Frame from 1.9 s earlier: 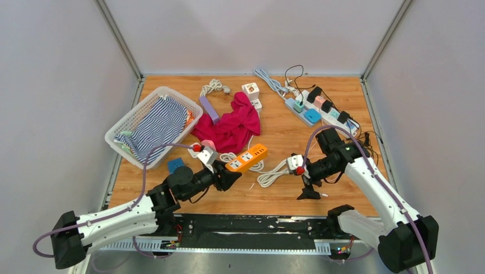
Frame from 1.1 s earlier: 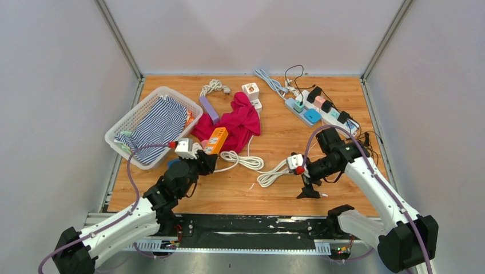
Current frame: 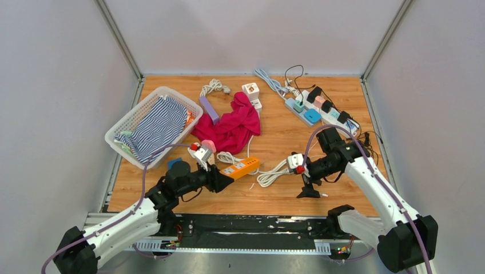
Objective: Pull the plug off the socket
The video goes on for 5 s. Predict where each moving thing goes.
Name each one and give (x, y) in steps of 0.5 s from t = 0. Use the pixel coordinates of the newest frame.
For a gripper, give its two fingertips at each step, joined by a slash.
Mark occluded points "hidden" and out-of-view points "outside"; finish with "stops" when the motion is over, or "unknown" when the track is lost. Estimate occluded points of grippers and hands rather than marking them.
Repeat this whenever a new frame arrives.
orange power strip: (240, 168) (235, 167) (221, 161) (209, 155) (210, 156) (211, 157) (212, 159) (217, 155) (223, 136) (234, 111) (259, 124)
pink cube adapter: (208, 145) (208, 145) (205, 142) (191, 139) (190, 139) (189, 139) (189, 139) (189, 139) hidden hidden hidden
robot's left gripper: (227, 174)/(233, 179) (222, 174)/(230, 177) (210, 170)/(219, 171) (199, 167)/(209, 165) (192, 168)/(212, 164) (200, 163)/(219, 165) (204, 164)/(221, 168) (210, 164)/(219, 166) (216, 141)/(225, 143) (225, 111)/(235, 115) (253, 128)/(262, 131)
robot's right gripper: (297, 197)/(290, 173) (297, 196)/(290, 172) (297, 196)/(290, 172) (297, 196)/(291, 173) (297, 197)/(291, 173) (297, 197)/(291, 173) (297, 197)/(291, 173) (297, 196)/(291, 172) (297, 196)/(292, 172) (298, 193)/(293, 168) (290, 179)/(287, 151)

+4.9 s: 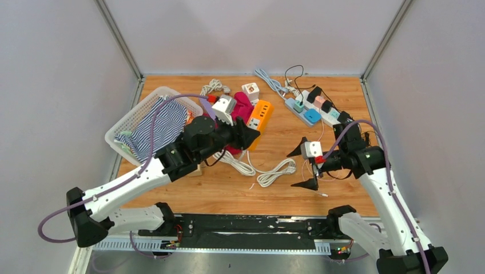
orange power strip: (257, 123) (275, 128) (278, 132) (283, 134) (287, 134) (289, 135) (298, 133) (308, 125) (335, 106) (377, 114) (375, 137)
white strip's bundled cord: (276, 173) (277, 173) (277, 173) (277, 173) (277, 173) (277, 173) (290, 170) (301, 167) stops
robot's left gripper: (249, 127)/(259, 130) (266, 129)/(276, 134) (268, 139)/(277, 144) (275, 142)/(285, 148) (277, 141)/(286, 148) (279, 143)/(288, 150) (270, 142)/(287, 162) (232, 142)/(249, 163) (222, 165)/(239, 183) stops
robot's right gripper: (291, 184)/(287, 157) (296, 159)/(299, 138) (294, 134)/(299, 126) (284, 134)/(288, 131) (284, 135)/(287, 134) (285, 135)/(287, 134) (293, 136)/(295, 134) (306, 119)/(308, 114) (330, 97)/(334, 92) (392, 100)/(399, 99) (381, 130)/(386, 130)

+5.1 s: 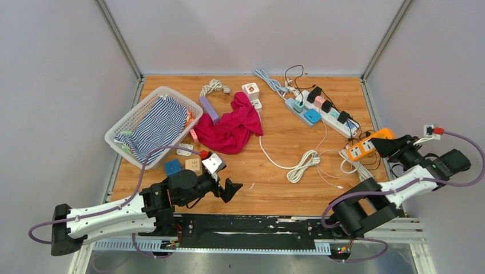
orange power strip: (370, 145) (348, 160) (324, 150) stops
robot's left gripper: (227, 166)/(243, 183) (229, 169)/(245, 186) (230, 169)/(245, 185) (233, 162)/(249, 177) (251, 121)/(271, 130) (264, 101)/(283, 109) (256, 98)/(277, 109) (255, 101)/(276, 111) (254, 107)/(274, 114) (258, 111)/(273, 113) (256, 115)/(271, 115)
robot's right gripper: (373, 138)/(377, 139) (357, 155)/(361, 156) (352, 157)/(363, 157) (334, 148)/(347, 140) (308, 145)/(318, 133) (313, 146)/(326, 134) (319, 147)/(332, 137) stops

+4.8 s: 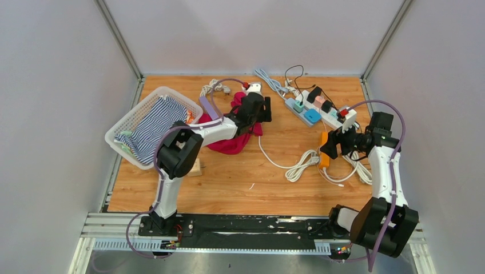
robot's left gripper: (256, 112)/(270, 112) (249, 111)/(265, 110) (258, 117)/(271, 117) (252, 117)/(266, 115) (245, 114)/(260, 112) (263, 121)/(275, 121) (273, 124)/(285, 128) (272, 124)/(285, 129) (264, 117)/(278, 123) (253, 111)/(270, 118) (239, 105)/(258, 108)
robot's right gripper: (321, 149)/(333, 140) (320, 149)/(333, 141) (320, 149)/(333, 141) (320, 149)/(333, 141) (320, 149)/(333, 141) (312, 155)/(321, 145) (299, 175)/(299, 158) (296, 180)/(292, 164) (294, 179)/(290, 167) stops

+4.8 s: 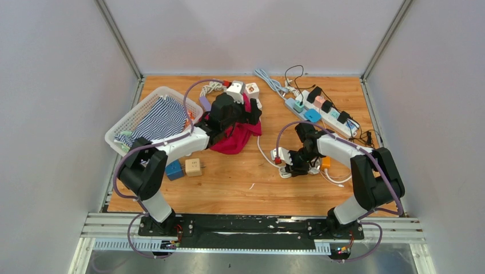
white power strip: (253, 99) (253, 99) (254, 99) (255, 99) (257, 100) (258, 100) (260, 101) (262, 101) (265, 102) (271, 106) (278, 109)
white cube plug adapter: (252, 90) (252, 90) (252, 90) (253, 91) (255, 92) (257, 92) (258, 93) (261, 94) (265, 95) (271, 99) (278, 103)
white strip's bundled cord: (299, 170) (300, 170) (302, 172) (308, 169) (317, 162) (324, 158) (331, 157) (337, 154) (343, 154) (350, 158) (356, 162)
robot's right gripper: (292, 176)/(291, 169) (292, 176)/(291, 169) (292, 172)/(291, 166) (298, 171)/(297, 167) (310, 160)/(311, 156) (318, 155)/(319, 152) (325, 153)/(327, 149) (333, 149)/(336, 146) (336, 150)/(339, 147) (351, 167)/(354, 164) (358, 167)/(368, 159)

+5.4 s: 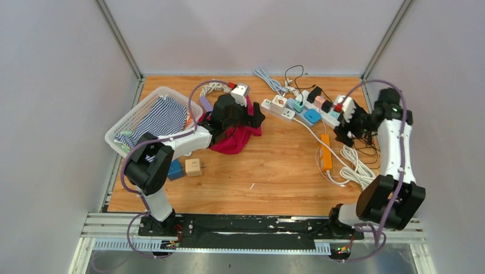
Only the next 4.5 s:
white power strip: (278, 110) (278, 110) (278, 110) (278, 110) (278, 124) (277, 133) (276, 142) (276, 148) stops
white cube plug adapter: (279, 104) (279, 104) (279, 104) (279, 104) (279, 117) (281, 130) (282, 143) (282, 151) (278, 151) (274, 152)
white strip's bundled cord: (358, 177) (364, 182) (365, 182) (365, 182) (367, 192) hidden hidden hidden hidden hidden
robot's left gripper: (247, 110)/(265, 116) (247, 110)/(265, 118) (245, 109)/(263, 117) (246, 109)/(264, 117) (245, 110)/(263, 117) (244, 122)/(261, 124) (255, 131)/(269, 136) (255, 139)/(264, 156) (260, 152)/(272, 174) (263, 150)/(277, 170)
robot's right gripper: (335, 139)/(344, 120) (281, 105)/(287, 89) (273, 103)/(281, 89) (273, 110)/(281, 99) (273, 121)/(277, 113) (281, 149)/(282, 139) (283, 155)/(283, 144) (282, 157)/(282, 147) (277, 154)/(277, 146) (272, 154)/(273, 146)

